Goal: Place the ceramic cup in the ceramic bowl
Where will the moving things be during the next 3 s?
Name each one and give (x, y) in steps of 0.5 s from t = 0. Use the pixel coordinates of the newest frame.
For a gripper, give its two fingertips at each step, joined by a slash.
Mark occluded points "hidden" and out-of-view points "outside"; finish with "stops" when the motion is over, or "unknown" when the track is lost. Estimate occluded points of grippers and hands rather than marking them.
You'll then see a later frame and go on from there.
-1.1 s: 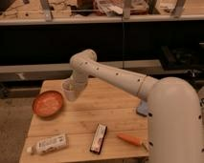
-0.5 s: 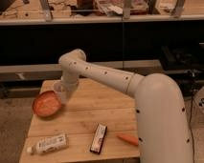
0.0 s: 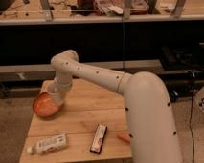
white cup: (55, 94) (53, 95) (51, 95) (50, 95) (49, 96) (47, 96) (38, 99)
robot's right gripper: (61, 99)/(59, 99) (58, 100)/(57, 99) (57, 100)/(55, 100) (58, 102)/(51, 99) (61, 102)/(46, 98) (63, 102)/(44, 97) (63, 102)/(42, 96)

